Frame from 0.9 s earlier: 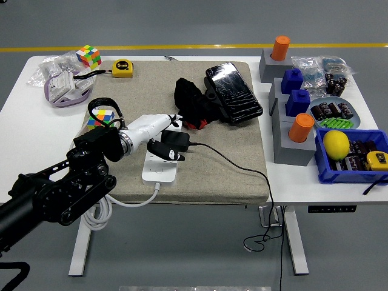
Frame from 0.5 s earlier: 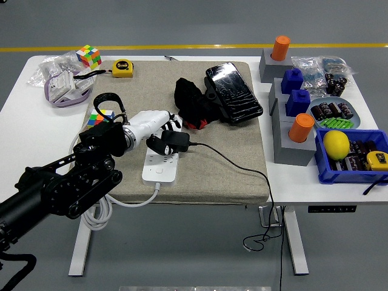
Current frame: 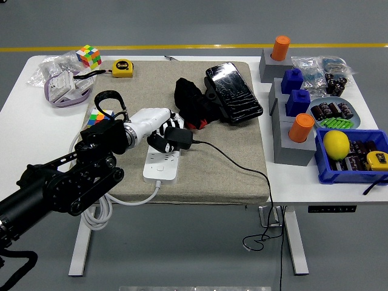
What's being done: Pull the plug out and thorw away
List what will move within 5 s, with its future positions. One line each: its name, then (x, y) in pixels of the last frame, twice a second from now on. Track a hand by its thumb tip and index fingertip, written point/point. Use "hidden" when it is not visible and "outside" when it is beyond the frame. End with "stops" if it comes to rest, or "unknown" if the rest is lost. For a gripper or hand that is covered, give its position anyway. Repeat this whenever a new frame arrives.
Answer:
black power adapter plug: (178, 138) (202, 131) (218, 155) (228, 162) stops
white and black robot hand: (173, 149)/(179, 126) (198, 144)/(201, 118) (212, 166)/(217, 137) (216, 169)/(218, 121) (215, 133)/(201, 85) (170, 177)/(178, 149) (159, 179)/(168, 160) (152, 181)/(161, 167) (155, 177)/(162, 161) (165, 163)/(161, 134) (167, 144)/(155, 117)

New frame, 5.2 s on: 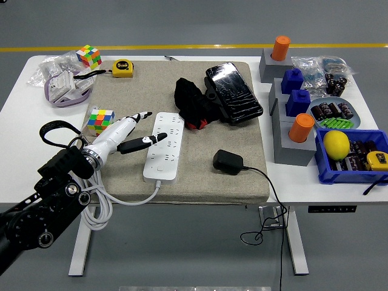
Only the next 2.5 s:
white and black robot hand: (167, 135)/(152, 113) (156, 126)/(140, 102) (150, 132)/(132, 101) (147, 135)/(129, 101) stops

